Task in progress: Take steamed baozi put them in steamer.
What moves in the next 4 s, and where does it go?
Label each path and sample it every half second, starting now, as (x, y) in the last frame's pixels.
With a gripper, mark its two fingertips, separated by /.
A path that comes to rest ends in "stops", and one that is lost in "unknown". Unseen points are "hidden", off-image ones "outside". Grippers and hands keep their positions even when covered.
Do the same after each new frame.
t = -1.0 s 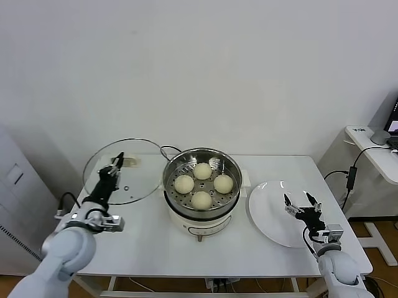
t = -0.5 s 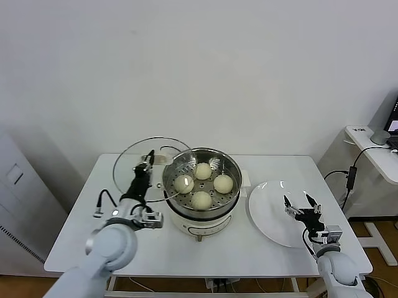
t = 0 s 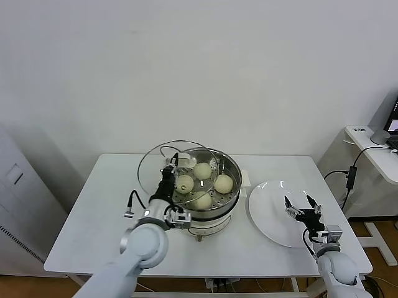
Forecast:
glass lid with white handle: (178, 172) (192, 174) (199, 176) (201, 177) stops
robot's left gripper: (175, 154)/(175, 155) (191, 156)/(191, 157) (198, 158)/(198, 159) (200, 160)/(200, 161) (200, 162)/(200, 164) (198, 162)/(203, 173) (169, 149)/(193, 166) (119, 169)/(142, 173) (109, 189)/(131, 190)

